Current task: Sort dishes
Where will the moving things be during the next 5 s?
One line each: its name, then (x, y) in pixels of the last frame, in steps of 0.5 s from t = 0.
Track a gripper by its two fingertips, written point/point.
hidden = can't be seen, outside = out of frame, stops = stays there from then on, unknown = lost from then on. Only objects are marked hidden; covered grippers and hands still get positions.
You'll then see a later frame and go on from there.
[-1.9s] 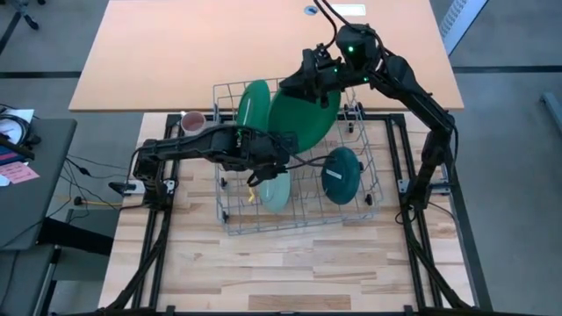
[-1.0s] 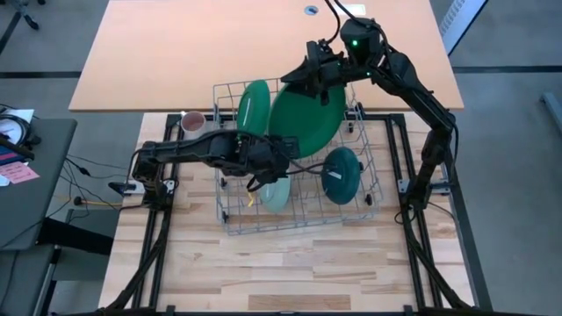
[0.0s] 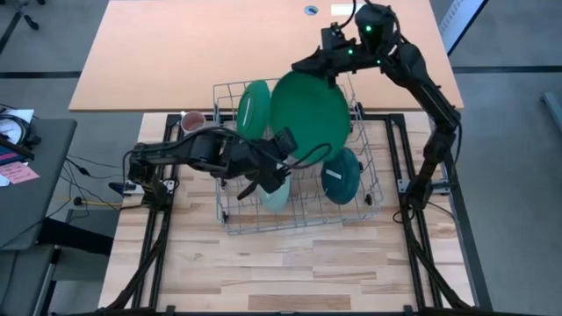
large green plate: (310, 117) (316, 122) (322, 122) (311, 109) (288, 104) (286, 110) (285, 116) (292, 120) (302, 110) (310, 99) (317, 88)
robot's left gripper: (292, 147)/(288, 149) (287, 150)/(286, 150) (285, 153)/(285, 153) (290, 126)/(290, 127) (236, 128)/(236, 128) (227, 122)/(227, 122) (229, 117)/(229, 117) (231, 118)/(231, 118) (258, 102)/(251, 104) (264, 76)/(260, 79) (259, 52)/(263, 57)
robot's right gripper: (292, 69)/(292, 69) (295, 69)/(295, 69) (332, 40)/(331, 41) (390, 47)/(387, 45) (366, 90)/(356, 84) (352, 115)/(335, 109) (356, 119)/(339, 114) (350, 127)/(344, 126) (358, 123)/(357, 123) (357, 101)/(357, 101) (358, 97)/(357, 97)

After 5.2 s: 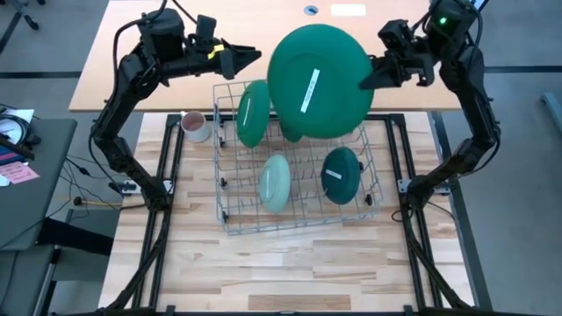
large green plate: (321, 82) (359, 61) (369, 57) (355, 83) (345, 95) (335, 89) (332, 90) (332, 95) (330, 99) (326, 103) (326, 106)
robot's left gripper: (256, 49)/(261, 54) (258, 56)/(264, 60) (258, 54)/(265, 59) (254, 46)/(263, 52) (249, 38)/(258, 44) (249, 39)/(258, 46) (250, 40)/(258, 46) (249, 40)/(258, 47) (248, 46)/(258, 53) (248, 47)/(258, 53) (248, 53)/(257, 59)
robot's right gripper: (359, 87)/(359, 87) (384, 64)/(384, 64) (381, 54)/(381, 55) (364, 77)/(364, 77) (352, 94)/(352, 94) (342, 82)/(342, 82) (338, 84)/(338, 84) (337, 88)/(337, 88) (336, 93)/(336, 93) (325, 102)/(325, 102) (326, 102)/(330, 104)

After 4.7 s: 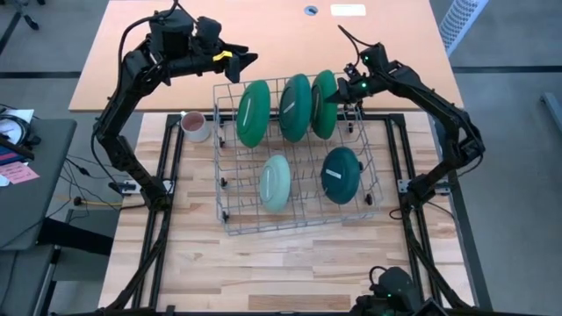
robot's left gripper: (249, 49)/(258, 56) (248, 53)/(257, 59) (249, 54)/(257, 59) (246, 52)/(256, 58) (243, 59)/(253, 65) (266, 66)/(273, 74) (277, 70)/(278, 70) (270, 85)/(270, 85) (277, 121)/(277, 121) (269, 119)/(269, 119) (278, 165)/(278, 165)
robot's right gripper: (323, 103)/(324, 103) (329, 102)/(335, 105) (345, 92)/(350, 96) (363, 86)/(367, 88) (379, 91)/(378, 86) (385, 96)/(385, 96) (393, 111)/(393, 111) (395, 115)/(395, 115) (397, 130)/(397, 130) (387, 130)/(387, 130) (376, 149)/(376, 149)

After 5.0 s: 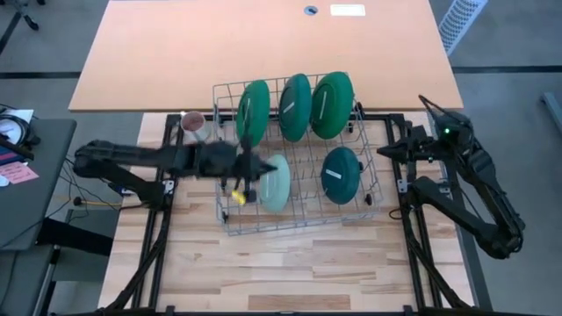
robot's left gripper: (278, 165)/(278, 165) (265, 179)/(265, 179) (249, 183)/(249, 183) (241, 188)/(241, 188) (237, 176)/(237, 176) (234, 171)/(234, 171) (235, 170)/(235, 170) (236, 172)/(236, 172) (236, 176)/(236, 176) (228, 175)/(228, 175) (228, 178)/(228, 178)
robot's right gripper: (376, 149)/(376, 149) (383, 157)/(383, 157) (401, 175)/(401, 175) (389, 172)/(389, 172) (385, 159)/(385, 159) (370, 153)/(370, 153) (359, 166)/(359, 166) (356, 173)/(356, 173) (353, 181)/(353, 181) (355, 190)/(355, 190) (354, 189)/(354, 189)

